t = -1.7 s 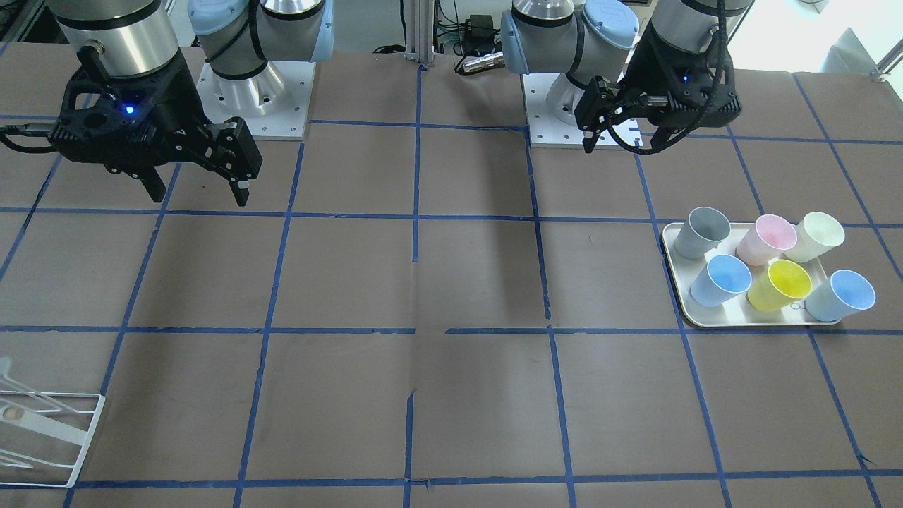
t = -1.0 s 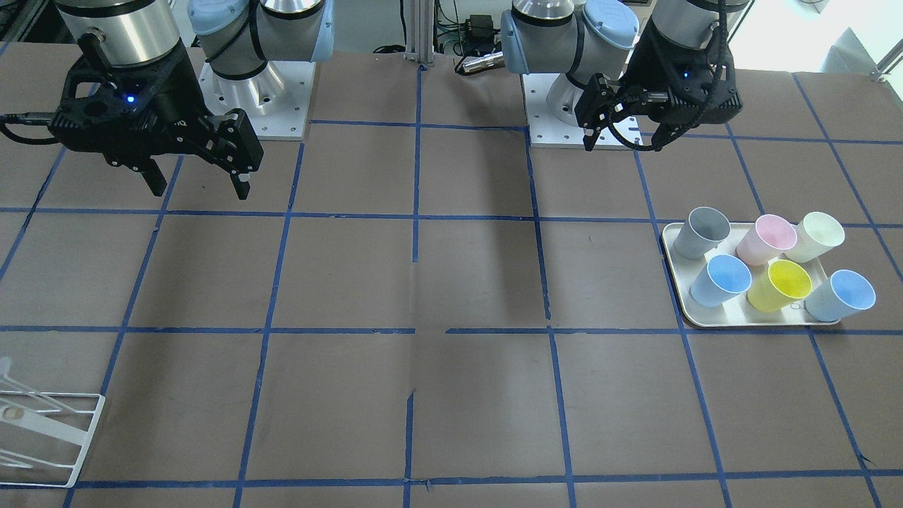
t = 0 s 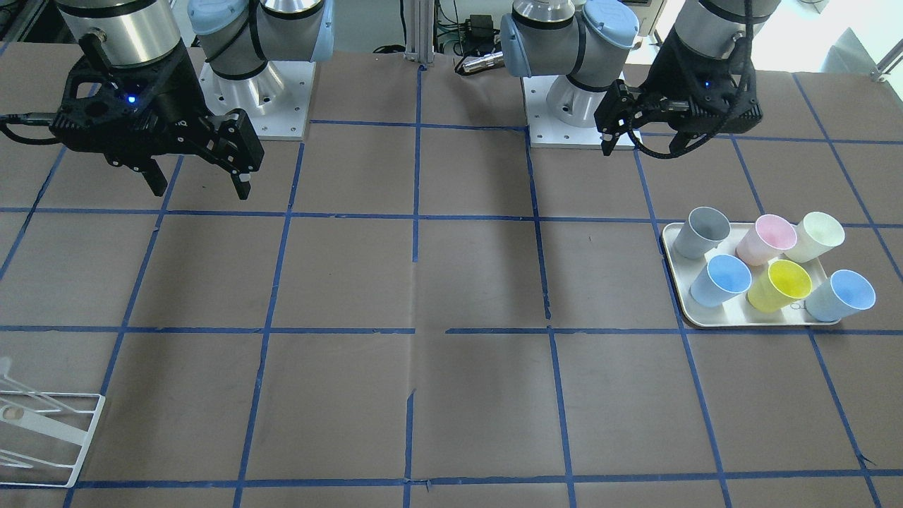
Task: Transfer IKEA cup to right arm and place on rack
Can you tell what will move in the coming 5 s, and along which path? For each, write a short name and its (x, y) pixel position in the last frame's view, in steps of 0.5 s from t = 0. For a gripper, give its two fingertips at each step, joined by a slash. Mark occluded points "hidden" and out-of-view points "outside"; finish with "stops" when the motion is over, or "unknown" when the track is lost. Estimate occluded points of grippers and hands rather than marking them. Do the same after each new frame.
light blue cup: (720, 281) (720, 281) (720, 281) (720, 281) (720, 281) (720, 281) (720, 281) (719, 281) (714, 280) (666, 250) (613, 218)
robot's left gripper: (670, 155)/(609, 153) (736, 179)/(675, 172) (787, 218)/(730, 203) (793, 256)/(748, 239) (778, 279)/(738, 264) (766, 289)/(732, 274) (759, 293)/(727, 277) (754, 294)/(723, 279) (738, 289)/(733, 287) (741, 288)/(740, 287) (692, 266)/(691, 266)
robot's right gripper: (242, 195)/(166, 192) (242, 195)/(166, 192) (241, 197)/(165, 193) (240, 197)/(164, 193) (240, 196)/(164, 193) (241, 196)/(165, 192) (241, 196)/(165, 193) (223, 199)/(145, 195) (116, 199)/(42, 193) (66, 184)/(21, 186) (95, 152)/(91, 167)

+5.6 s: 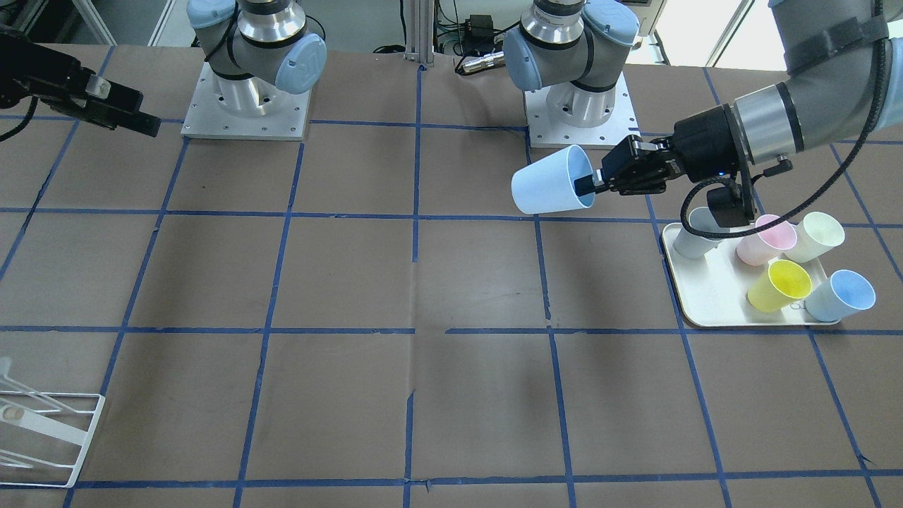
light blue cup: (553, 181) (468, 134) (418, 113) (400, 104) (391, 99) (387, 95) (387, 92) (387, 89) (388, 86) (387, 86) (374, 96)
robot's left gripper: (577, 192)/(577, 191) (491, 147)/(491, 146) (435, 124)/(435, 123) (418, 117)/(418, 116) (407, 109)/(407, 109) (405, 108)/(405, 108) (405, 104)/(405, 103) (405, 100)/(405, 99) (405, 96)/(405, 95) (406, 99)/(407, 88) (434, 113)/(430, 89)
robot's right gripper: (144, 106)/(160, 128) (233, 75)/(235, 101) (302, 62)/(298, 93) (339, 64)/(331, 93) (350, 75)/(342, 101) (374, 73)/(365, 100) (377, 80)/(368, 104) (379, 86)/(371, 105) (380, 86)/(373, 103) (377, 86)/(371, 104) (364, 90)/(359, 107)

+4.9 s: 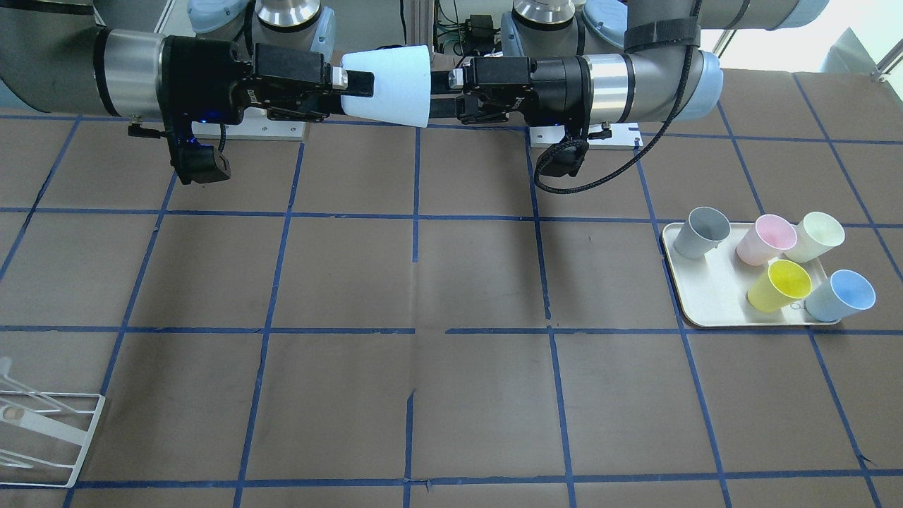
light blue cup: (387, 86) (337, 125) (268, 174) (162, 245) (56, 316) (31, 345) (23, 365) (20, 378) (24, 377) stops
robot's left gripper: (421, 107)/(420, 87) (501, 151)/(479, 138) (624, 175)/(577, 175) (684, 155)/(626, 163) (651, 155)/(591, 159) (640, 153)/(579, 153) stops
robot's right gripper: (372, 88)/(366, 105) (328, 107)/(321, 126) (275, 173)/(247, 187) (165, 260)/(119, 264) (58, 315)/(0, 309) (8, 339)/outside (2, 357)/outside (16, 377)/outside (26, 369)/outside (120, 295)/(36, 291) (227, 190)/(149, 185)

